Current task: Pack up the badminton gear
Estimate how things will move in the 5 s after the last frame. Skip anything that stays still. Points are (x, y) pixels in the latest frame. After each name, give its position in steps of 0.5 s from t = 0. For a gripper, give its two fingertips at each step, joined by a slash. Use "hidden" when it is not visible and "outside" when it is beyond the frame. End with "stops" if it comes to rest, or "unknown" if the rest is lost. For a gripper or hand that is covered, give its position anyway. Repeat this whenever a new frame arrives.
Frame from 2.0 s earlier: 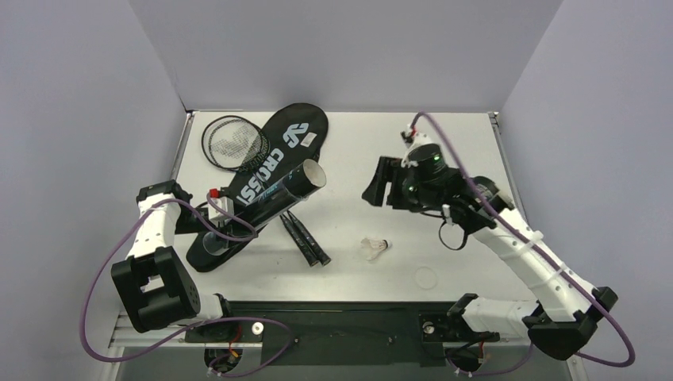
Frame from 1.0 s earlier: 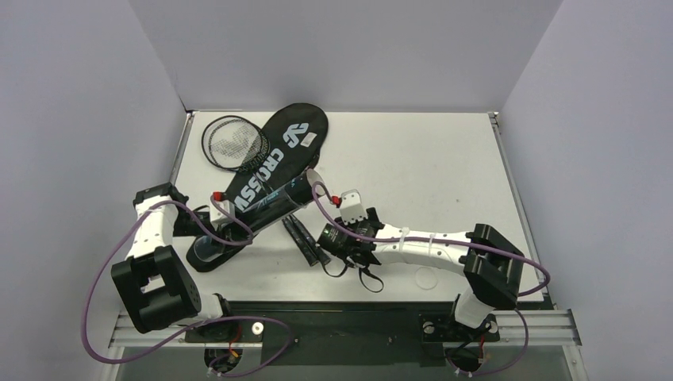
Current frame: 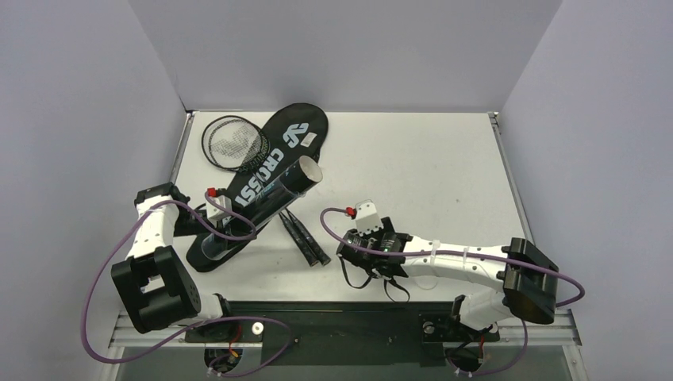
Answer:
white shuttlecock: hidden hidden hidden (406, 192) (377, 188) (352, 168) (334, 173) (326, 183) (324, 186) hidden hidden
robot's right gripper: (370, 248)/(387, 242) (375, 252)/(380, 250) (382, 246)/(382, 246) (414, 193)/(414, 193) (382, 188)/(382, 188) (364, 164)/(364, 164) (340, 176)/(340, 176) (334, 188)/(340, 190) (332, 192)/(342, 194) (322, 196)/(333, 197) (316, 196)/(329, 197)

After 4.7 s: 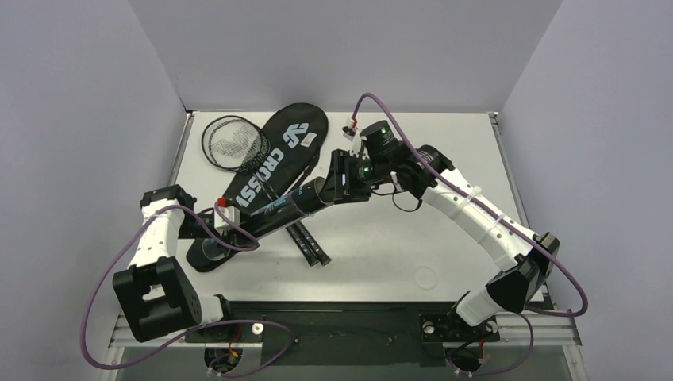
clear round tube lid: (425, 278) (425, 278) (425, 278) (425, 278) hidden hidden hidden (370, 195) (346, 196) (335, 200) (332, 199)
robot's left gripper: (259, 220)/(260, 245) (259, 220)/(261, 244) (260, 220)/(261, 244) (258, 224)/(260, 247) (255, 227)/(259, 249) (257, 230)/(260, 252) (258, 231)/(259, 253) stops
robot's right gripper: (319, 198)/(330, 198) (324, 186)/(339, 188) (386, 195)/(403, 200) (414, 260)/(428, 264) (410, 265)/(418, 267) (409, 269)/(416, 271) (407, 258)/(407, 258) (363, 187)/(363, 187) (333, 188)/(333, 188) (331, 195)/(331, 195) (328, 195)/(328, 195)

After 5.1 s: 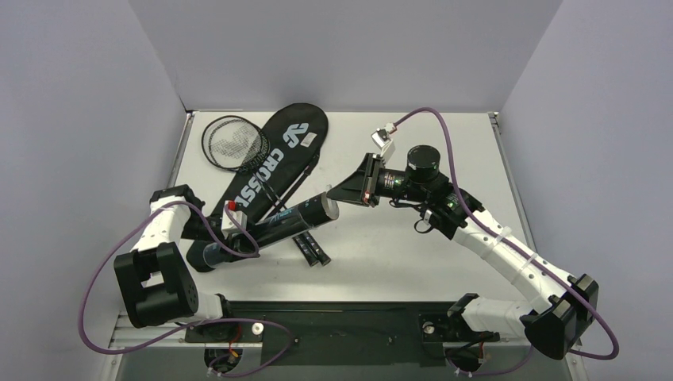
robot's right gripper: (328, 195)/(328, 195) (328, 201)/(328, 201) (328, 202)/(328, 202) (325, 205)/(327, 206) (325, 206)/(328, 207) (325, 208)/(328, 210) (331, 201)/(334, 202) (324, 205)/(328, 207) (323, 205)/(329, 207) (324, 208)/(330, 209) (321, 202)/(327, 203)

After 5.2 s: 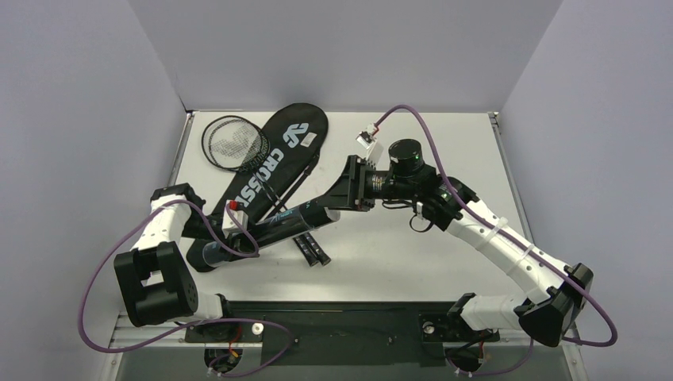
black shuttlecock tube: (270, 229) (268, 230) (269, 229) (270, 228) (270, 229) (265, 221) (216, 203) (183, 206) (188, 213) (194, 212) (196, 212)
clear round tube lid: (331, 208) (327, 209) (328, 208) (329, 207) (330, 208) (324, 191) (245, 153) (192, 153) (198, 159) (207, 157) (213, 157)
black badminton racket: (264, 190) (264, 190) (264, 190) (264, 190) (264, 190) (264, 190) (264, 190) (264, 190) (264, 190) (265, 189) (312, 187)
black badminton racket: (268, 192) (268, 192) (268, 192) (268, 192) (268, 192) (268, 192) (268, 192) (268, 192) (268, 192) (271, 192) (305, 195)
robot's left gripper: (263, 232)/(261, 256) (262, 233)/(260, 257) (261, 234)/(258, 258) (263, 232)/(261, 256) (263, 232)/(261, 256) (258, 226)/(258, 249) (200, 219)/(213, 227) (176, 230)/(197, 227) (178, 233)/(200, 232) (181, 230)/(203, 233) (182, 229)/(204, 233)
robot's right gripper: (318, 203)/(324, 204) (312, 203)/(318, 204) (314, 210)/(320, 210) (337, 194)/(340, 195) (328, 207)/(328, 207) (331, 197)/(337, 199) (341, 205)/(360, 203) (304, 201)/(324, 191) (280, 216)/(297, 203) (279, 213)/(291, 205) (324, 208)/(325, 207)

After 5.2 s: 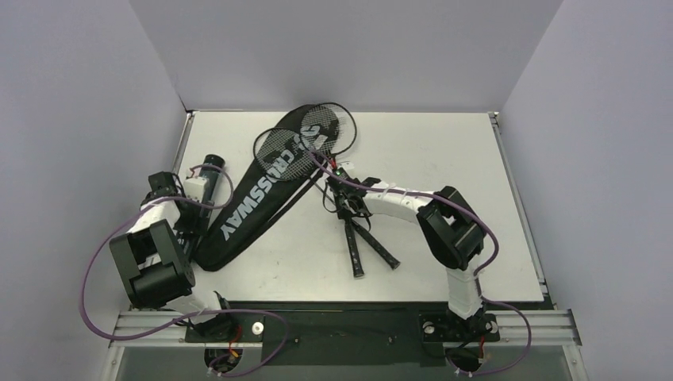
black Crossway racket bag: (270, 184) (313, 179) (327, 177) (327, 177) (326, 179) stops
black badminton racket: (340, 189) (381, 200) (393, 204) (405, 201) (426, 200) (442, 206) (442, 208) (448, 212) stops
black badminton racket: (328, 199) (367, 210) (380, 215) (379, 216) stops
robot's left gripper: (182, 228)/(206, 233) (199, 205)/(223, 215) (264, 199)/(279, 216) (275, 210)/(281, 217) (277, 218)/(277, 218) (274, 229)/(275, 229) (274, 228)/(276, 230) (274, 228)/(276, 230) (271, 206)/(287, 221) (263, 203)/(283, 219) (278, 209)/(295, 226)
robot's right gripper: (345, 214)/(347, 214) (384, 228)/(386, 228) (390, 233)/(391, 233) (411, 222)/(412, 222) (419, 223)/(421, 223) (439, 223)/(449, 226) (397, 207)/(410, 207) (423, 245)/(427, 246) (403, 217)/(418, 218) (373, 219)/(383, 218) (377, 223)/(377, 223)

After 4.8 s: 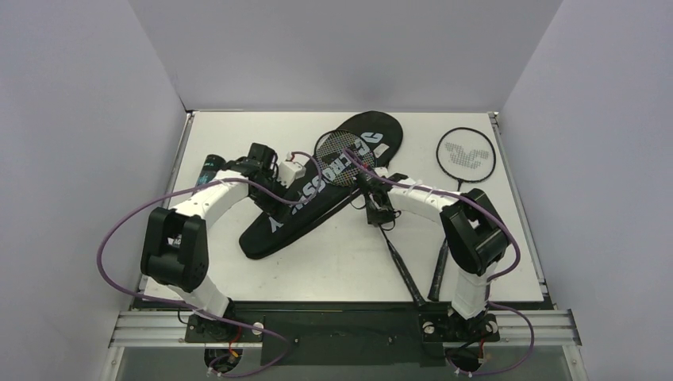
black badminton racket: (375, 219) (385, 223) (400, 226) (406, 231) (406, 231) (404, 238) (404, 240) (402, 249) (397, 266) (391, 280) (391, 282)
robot's left gripper: (269, 206)/(288, 222) (286, 207)/(301, 225) (301, 203)/(314, 222) (308, 211)/(308, 211) (308, 212)/(311, 217) (309, 214)/(312, 218) (310, 215)/(313, 219) (311, 213)/(311, 213) (306, 195)/(306, 195) (306, 194)/(306, 194) (307, 186)/(307, 186)
robot's right gripper: (377, 223)/(380, 223) (385, 222)/(385, 222) (398, 227)/(398, 227) (406, 235)/(406, 235) (404, 237)/(404, 237) (402, 242)/(402, 242) (403, 244)/(403, 244) (402, 244)/(402, 244) (392, 277)/(392, 277) (389, 286)/(389, 286) (392, 295)/(392, 295)

